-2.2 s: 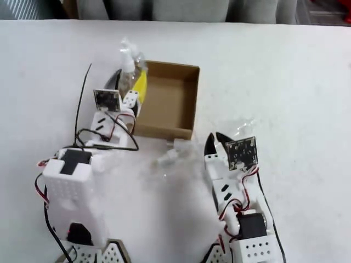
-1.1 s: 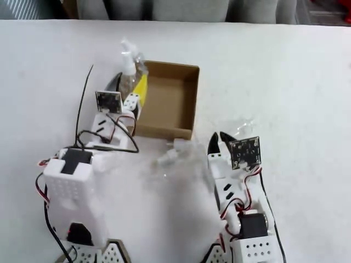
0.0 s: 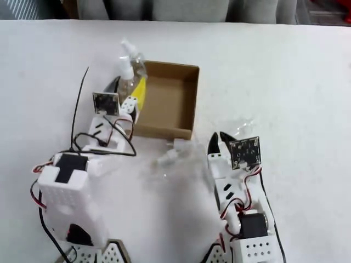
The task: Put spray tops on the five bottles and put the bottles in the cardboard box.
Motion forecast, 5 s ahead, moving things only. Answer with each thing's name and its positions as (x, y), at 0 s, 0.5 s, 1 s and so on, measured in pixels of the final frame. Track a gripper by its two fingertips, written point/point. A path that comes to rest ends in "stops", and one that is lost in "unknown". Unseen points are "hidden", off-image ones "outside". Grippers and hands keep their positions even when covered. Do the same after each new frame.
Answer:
clear plastic bottle: (105, 151) (105, 151) (105, 151) (105, 151) (105, 151) (105, 151) (105, 150) (103, 149) (101, 147) (99, 146) (98, 154)
left gripper: (120, 76)/(144, 77) (118, 83)/(151, 86) (110, 93)/(145, 98) (103, 104)/(139, 111) (94, 116)/(130, 122) (77, 133)/(109, 131) (83, 140)/(115, 133) (86, 152)/(119, 142) (88, 160)/(119, 150) (88, 162)/(114, 158) (86, 173)/(111, 173)
right gripper: (216, 131)/(220, 131) (216, 131)/(220, 131) (216, 132)/(220, 132) (216, 133)/(220, 133) (217, 134)/(221, 134) (222, 134)/(226, 134) (224, 137)/(228, 137) stops

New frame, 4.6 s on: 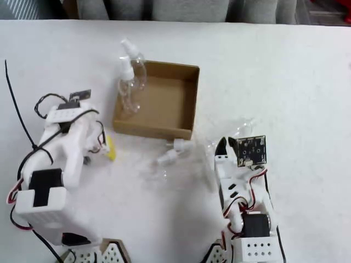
clear plastic bottle: (98, 146) (98, 155) (99, 159) (102, 157) (103, 157) (103, 157) (104, 157) stops
left gripper: (88, 163)/(114, 159) (85, 175)/(110, 175) (85, 180)/(113, 180) (85, 180)/(120, 177) (83, 153)/(118, 153) (87, 148)/(118, 148) (90, 142)/(119, 143) (90, 143)/(119, 144) (90, 144)/(119, 145) (91, 146)/(119, 147) (93, 149)/(120, 151)

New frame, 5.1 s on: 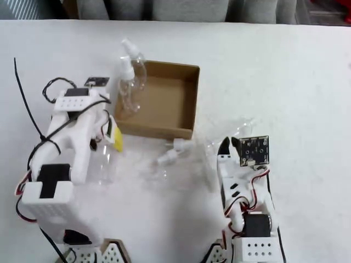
clear plastic bottle: (104, 154) (101, 153) (94, 151) (79, 146) (73, 145) stops
white spray top with tube: (211, 173) (211, 173) (211, 173) (211, 173) hidden (211, 174) (208, 176) (210, 176) (235, 181) (278, 191) (293, 194)
clear plastic bottle: (228, 136) (228, 136) (228, 136) (228, 136) (228, 136) (228, 136) (228, 136) (228, 136) (232, 135) (240, 131) (240, 131)
left gripper: (93, 150)/(121, 152) (90, 152)/(117, 151) (83, 153)/(110, 150) (68, 149)/(94, 143) (63, 147)/(88, 140) stops
right gripper: (228, 136)/(231, 136) (225, 140)/(229, 139) (222, 145)/(226, 143) (209, 151)/(214, 148) (196, 166)/(206, 159) (210, 181)/(225, 172) (209, 186)/(222, 177) (213, 185)/(223, 178) (241, 188)/(250, 182) (289, 198)/(297, 193) (307, 202)/(315, 196)

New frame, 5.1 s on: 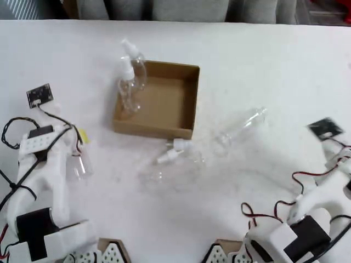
clear plastic bottle: (72, 145) (72, 145) (72, 145) (72, 145) (72, 145) (72, 145) (72, 145) (72, 145) (71, 141) (70, 134) (101, 118)
white spray top with tube: (295, 195) (298, 195) (301, 188) (304, 181) (307, 174) (300, 178) (299, 173) (299, 172) (304, 165) (313, 153) (312, 123)
left gripper: (63, 147)/(87, 141) (63, 147)/(87, 141) (63, 147)/(87, 141) (63, 147)/(87, 141) (63, 147)/(87, 141) (63, 146)/(87, 142) (63, 146)/(87, 142) (63, 146)/(87, 142) (61, 141)/(86, 136) (57, 131)/(83, 126) (89, 113)/(116, 112)
right gripper: (310, 202)/(318, 196) (314, 203)/(322, 199) (313, 193)/(322, 192) (312, 184)/(322, 185) (312, 175)/(322, 178) (304, 182)/(314, 184) (302, 176)/(313, 179) (302, 175)/(312, 178) (306, 166)/(317, 169) (313, 152)/(324, 155) (308, 123)/(324, 126)

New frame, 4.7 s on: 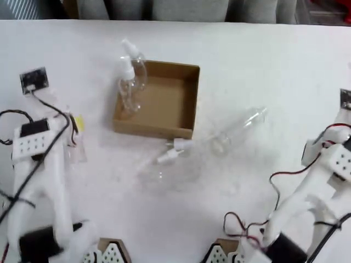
clear plastic bottle: (69, 131) (122, 110) (142, 113) (149, 119) (149, 120) stops
white spray top with tube: (316, 148) (310, 107) (274, 65) (230, 39) (186, 39) (152, 39) (160, 37) (165, 40) (158, 62) (150, 83) (150, 91)
left gripper: (56, 127)/(82, 122) (110, 104)/(138, 106) (129, 105)/(159, 110) (135, 110)/(167, 116) (136, 112)/(167, 118) (137, 113)/(167, 120) stops
right gripper: (315, 146)/(327, 150) (304, 107)/(321, 110) (263, 67)/(286, 66) (218, 42)/(242, 38) (175, 43)/(199, 35) (143, 44)/(165, 31) (151, 40)/(174, 29) (156, 42)/(179, 32) (150, 63)/(170, 55) (143, 85)/(161, 78) (146, 102)/(173, 86)

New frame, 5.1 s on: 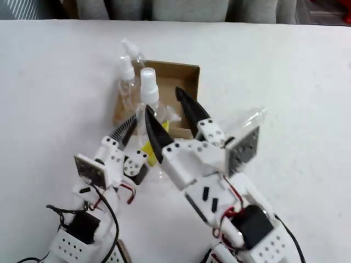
clear bottle with spray top: (129, 85) (129, 85) (129, 85) (129, 85) (129, 85) (129, 85) (129, 85) (129, 85) (128, 80) (128, 74) (128, 73)
clear plastic bottle: (151, 122) (151, 122) (151, 107) (150, 91) (152, 99) (153, 107) (152, 111) (141, 98) (134, 92) (132, 89) (130, 89)
white spray top with tube: (150, 92) (150, 93) (148, 76) (146, 60) (144, 73) (142, 86) (139, 93) (133, 79) (127, 71) (125, 67) (122, 68)
left gripper: (137, 114)/(168, 121) (137, 115)/(168, 122) (136, 102)/(168, 105) (135, 89)/(167, 89) (137, 96)/(167, 98) (138, 102)/(167, 106) (137, 105)/(165, 110) (128, 95)/(154, 97) (121, 87)/(146, 88) (118, 84)/(142, 85) (115, 84)/(139, 86)
right gripper: (147, 105)/(177, 87) (186, 117)/(192, 115) (172, 129)/(177, 126) (158, 140)/(161, 138) (158, 143)/(161, 140) (158, 145)/(161, 142) (158, 147)/(161, 145) (157, 149)/(161, 147) stops

